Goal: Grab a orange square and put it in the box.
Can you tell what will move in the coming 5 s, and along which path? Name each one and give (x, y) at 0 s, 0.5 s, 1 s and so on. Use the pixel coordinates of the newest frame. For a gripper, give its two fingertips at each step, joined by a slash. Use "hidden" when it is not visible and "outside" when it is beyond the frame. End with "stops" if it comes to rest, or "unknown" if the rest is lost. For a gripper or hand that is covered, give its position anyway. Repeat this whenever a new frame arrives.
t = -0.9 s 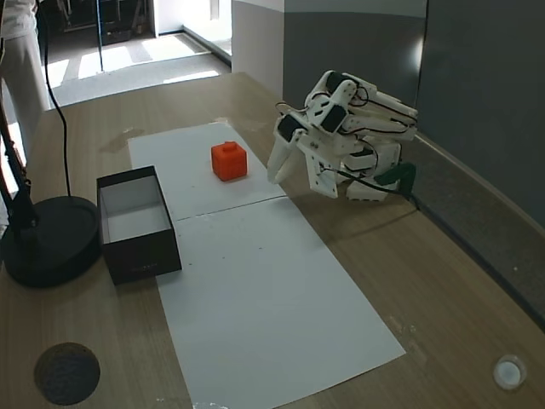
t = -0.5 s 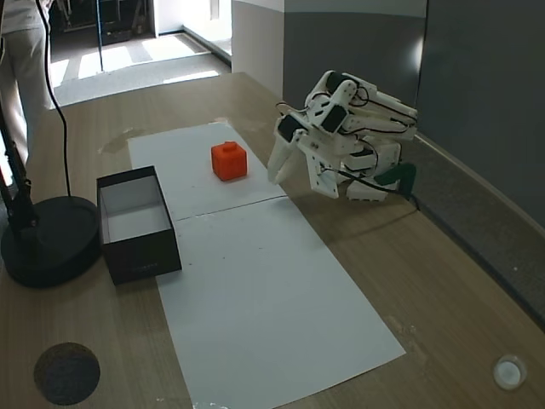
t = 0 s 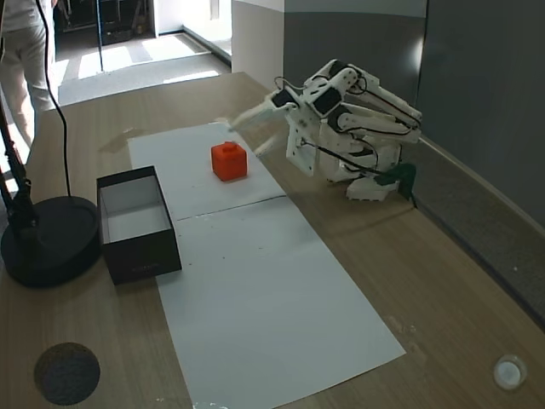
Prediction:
orange cube: (229, 161) (229, 161) (229, 161) (229, 161) (225, 156) (201, 139) (153, 153) (136, 199) (133, 218) stops
white robot gripper: (228, 130)/(255, 154) (215, 99)/(261, 120) (212, 126)/(251, 139) (209, 152)/(242, 156) (207, 162)/(236, 161) (185, 145)/(214, 145) (135, 157)/(166, 160) (108, 168)/(158, 176) (169, 115)/(188, 120) (270, 43)/(272, 48) (287, 76)/(288, 82)

